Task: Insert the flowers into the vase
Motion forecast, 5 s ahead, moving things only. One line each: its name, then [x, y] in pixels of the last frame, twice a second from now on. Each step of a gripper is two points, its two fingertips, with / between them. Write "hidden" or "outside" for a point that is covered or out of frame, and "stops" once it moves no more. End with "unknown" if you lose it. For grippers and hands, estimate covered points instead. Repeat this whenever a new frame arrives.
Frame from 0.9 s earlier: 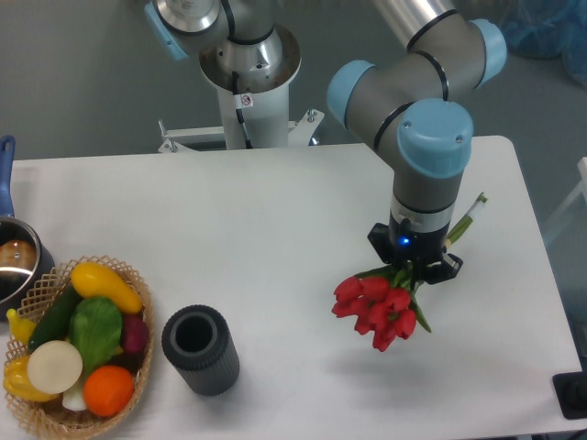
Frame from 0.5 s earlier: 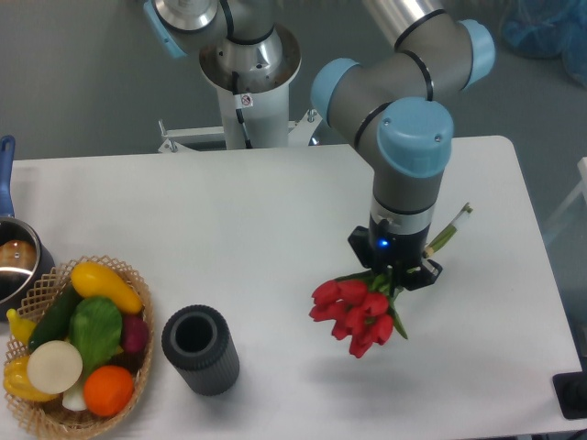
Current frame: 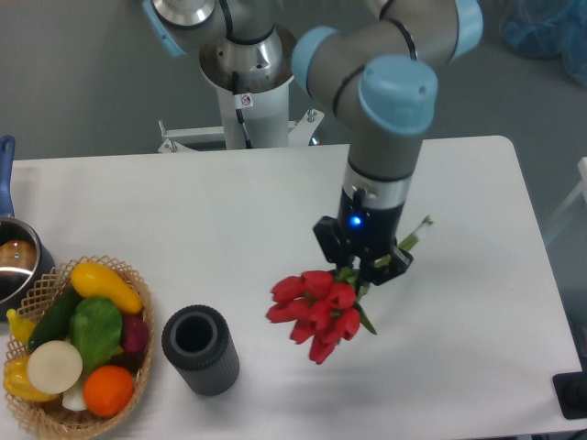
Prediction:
red tulip bouquet: [332, 296] [266, 291] [222, 281] [207, 265] [191, 250] [185, 242] [183, 261] [179, 272] [179, 278] [178, 285] [178, 294]
gripper: [354, 288]/[354, 288] [281, 284]/[281, 284] [254, 292]/[254, 292] [253, 311]/[251, 310] [208, 275]/[205, 273] [198, 268]/[192, 261] [195, 289]/[189, 281] [189, 297]/[184, 290] [189, 301]/[183, 293] [186, 302]/[180, 295] [183, 311]/[177, 303]

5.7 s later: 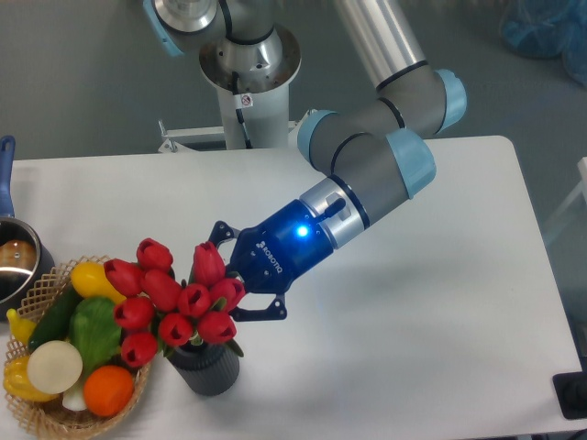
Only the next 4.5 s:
red tulip bouquet: [177, 305] [183, 318] [186, 328] [182, 327] [177, 325] [178, 316] [178, 314] [178, 313] [176, 304] [173, 290]
dark ribbed cylindrical vase: [201, 350] [201, 350] [201, 350] [202, 350] [204, 349] [206, 348] [206, 348] [206, 348] [204, 340] [199, 328]
gripper: [188, 321]/[183, 314] [194, 329]/[188, 321] [204, 344]/[198, 336] [194, 331]/[186, 320] [205, 340]/[181, 306] [222, 339]/[183, 287] [236, 312]/[195, 262] [298, 299]/[246, 264] [379, 282]/[325, 262] [451, 250]/[397, 236]

